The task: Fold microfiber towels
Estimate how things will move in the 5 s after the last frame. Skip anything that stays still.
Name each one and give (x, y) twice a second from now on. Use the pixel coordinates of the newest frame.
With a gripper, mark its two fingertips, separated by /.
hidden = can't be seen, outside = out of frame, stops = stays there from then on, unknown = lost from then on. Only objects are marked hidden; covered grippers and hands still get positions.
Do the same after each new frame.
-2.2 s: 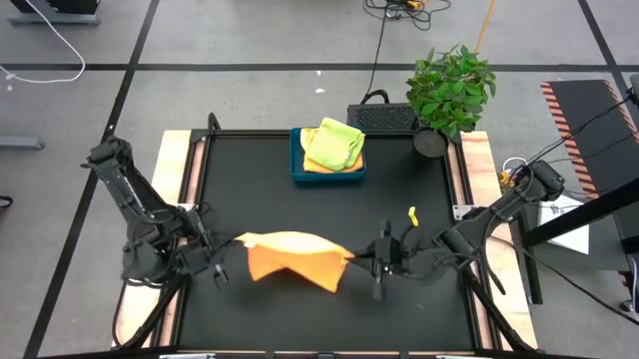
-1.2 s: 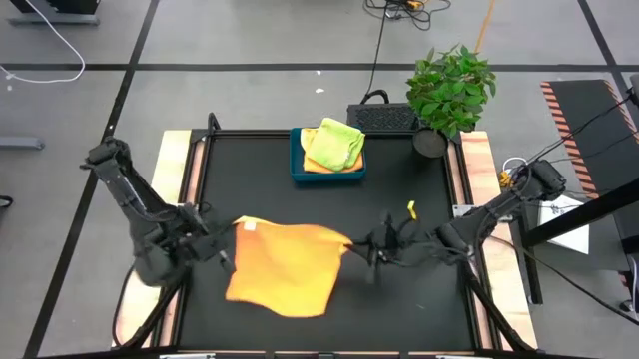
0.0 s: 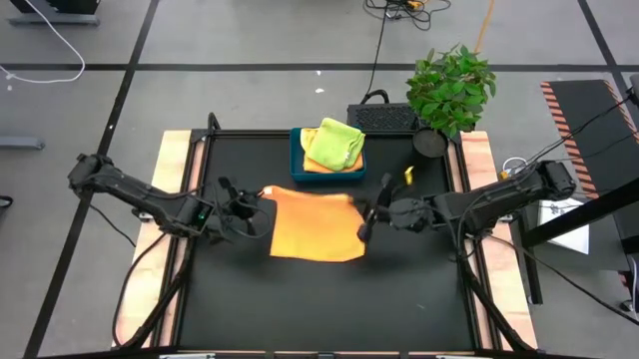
orange microfiber towel: (316, 225) (317, 231) (318, 231) (318, 229) (319, 231) (321, 235) (321, 235) (322, 235) (324, 235) (326, 235) (323, 243)
left gripper: (266, 191)/(266, 194) (272, 211)/(272, 214) (275, 210)/(275, 213) (275, 217)/(275, 220) (277, 235)/(276, 240) (279, 239)/(275, 253) (286, 235)/(285, 247) (295, 235)/(295, 245) (292, 233)/(293, 241) (293, 253)/(293, 261) (284, 245)/(286, 267)
right gripper: (351, 199)/(350, 202) (355, 223)/(354, 226) (360, 209)/(359, 212) (361, 220)/(360, 223) (361, 243)/(361, 248) (361, 251)/(360, 260) (359, 234)/(359, 245) (358, 233)/(357, 243) (360, 228)/(358, 239) (364, 211)/(360, 222) (357, 222)/(355, 233)

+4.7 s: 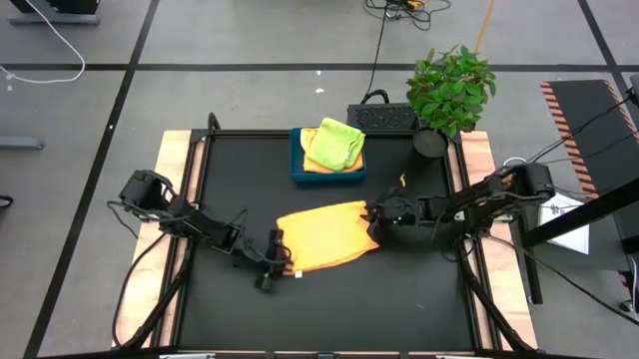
orange microfiber towel: (326, 236) (321, 247) (324, 249) (326, 251) (334, 251) (340, 251) (340, 251) (341, 252) (341, 256) (341, 261) (340, 264)
left gripper: (295, 262)/(294, 270) (278, 233)/(282, 264) (281, 234)/(282, 251) (284, 234)/(282, 238) (283, 252)/(283, 259) (280, 266)/(281, 273) (293, 237)/(292, 244) (298, 233)/(297, 239) (295, 248)/(294, 253) (290, 264)/(289, 270) (288, 276)/(287, 283)
right gripper: (364, 206)/(359, 216) (352, 232)/(352, 244) (353, 241)/(352, 253) (354, 250)/(352, 262) (362, 252)/(359, 263) (357, 266)/(353, 273) (357, 273)/(353, 280) (362, 268)/(357, 278) (364, 265)/(358, 277) stops

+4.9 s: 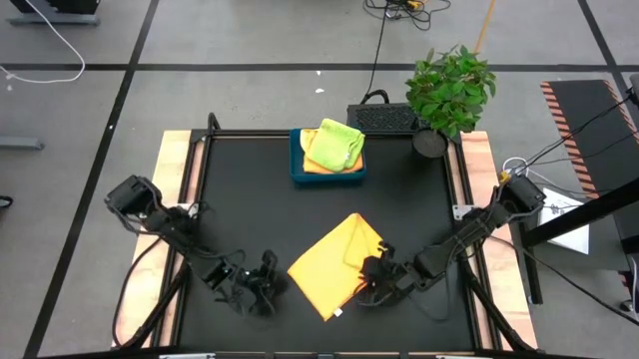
orange microfiber towel: (340, 264) (340, 264) (345, 262) (354, 258) stops
left gripper: (287, 277)/(286, 283) (296, 272)/(292, 284) (302, 269)/(297, 285) (304, 268)/(298, 284) (305, 272)/(299, 289) (321, 247)/(319, 265) (322, 252)/(319, 270) (323, 257)/(319, 274) (319, 260)/(314, 277) (306, 261)/(302, 278) (294, 262)/(291, 278)
right gripper: (364, 262)/(358, 277) (359, 260)/(354, 273) (364, 250)/(358, 263) (379, 233)/(373, 247) (372, 243)/(362, 263) (358, 227)/(353, 257) (372, 232)/(367, 256) (386, 236)/(381, 254) (387, 247)/(383, 261) (368, 270)/(367, 281) (349, 293)/(352, 301)

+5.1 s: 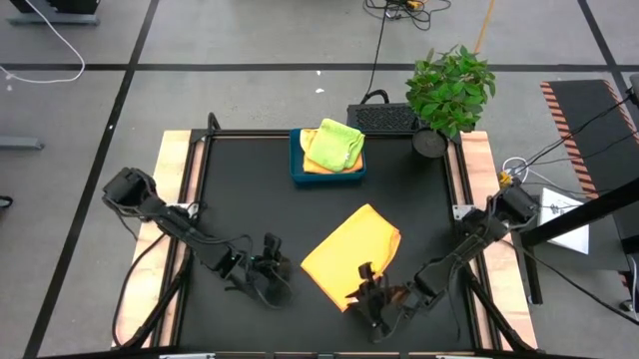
orange microfiber towel: (352, 256) (352, 256) (352, 256) (352, 255) (352, 252) (352, 251) (353, 251) (353, 251) (353, 250) (337, 240) (323, 252)
left gripper: (292, 262)/(289, 278) (293, 262)/(289, 279) (294, 262)/(289, 279) (298, 265)/(293, 280) (303, 268)/(300, 281) (309, 270)/(304, 282) (311, 267)/(307, 279) (310, 262)/(306, 275) (306, 259)/(304, 264) (291, 234)/(290, 237) (279, 267)/(279, 271)
right gripper: (345, 297)/(348, 305) (344, 298)/(348, 307) (343, 299)/(348, 309) (343, 299)/(348, 308) (343, 293)/(343, 300) (342, 289)/(342, 294) (342, 287)/(341, 291) (341, 284)/(341, 288) (341, 284)/(341, 288) (339, 256)/(339, 259) (336, 277)/(336, 281)

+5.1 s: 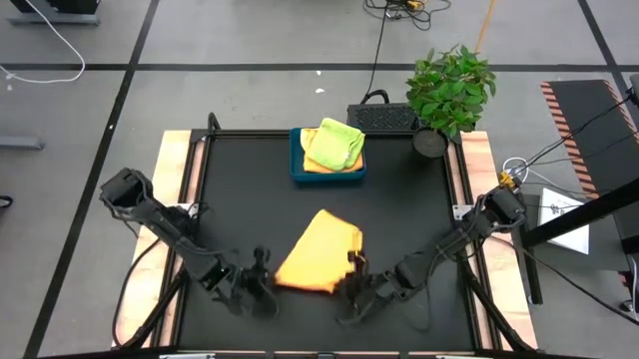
orange microfiber towel: (321, 255) (324, 262) (327, 267) (327, 262) (329, 257) (319, 251) (311, 287) (309, 276) (313, 243) (313, 247) (313, 249)
left gripper: (277, 277)/(277, 281) (289, 268)/(288, 272) (299, 259)/(298, 262) (301, 250)/(300, 253) (301, 246)/(299, 249) (286, 247)/(285, 250) (275, 265)/(274, 268) (277, 240)/(277, 243) (287, 208)/(286, 211) (291, 222)/(290, 225) (285, 230)/(284, 233)
right gripper: (335, 284)/(335, 288) (345, 281)/(345, 285) (353, 278)/(353, 281) (352, 270)/(352, 273) (348, 266)/(348, 269) (350, 269)/(350, 272) (353, 278)/(353, 281) (345, 261)/(345, 264) (343, 224)/(343, 227) (341, 236)/(341, 239) (339, 251)/(339, 254)

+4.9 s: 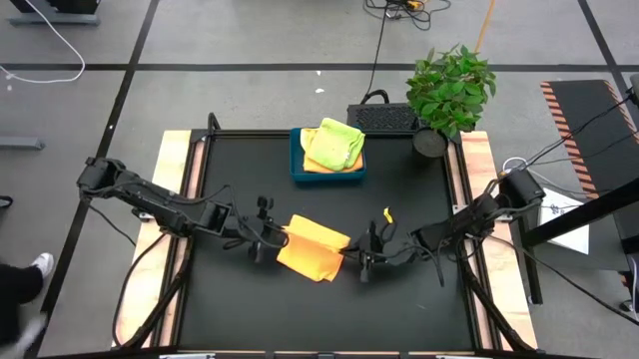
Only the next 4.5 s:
left gripper: (286, 228)/(285, 231) (283, 237)/(282, 240) (280, 244)/(279, 247) (278, 248)/(277, 251) (279, 247)/(273, 261) (278, 251)/(270, 266) (279, 252)/(272, 269) (280, 253)/(275, 272) stops
right gripper: (339, 249)/(339, 252) (337, 258)/(337, 261) (333, 262)/(333, 265) (329, 269)/(329, 272) (330, 275)/(335, 286) (332, 272)/(332, 284) (332, 263)/(332, 273) (332, 253)/(332, 262) (332, 242)/(332, 251) (332, 240)/(344, 254)

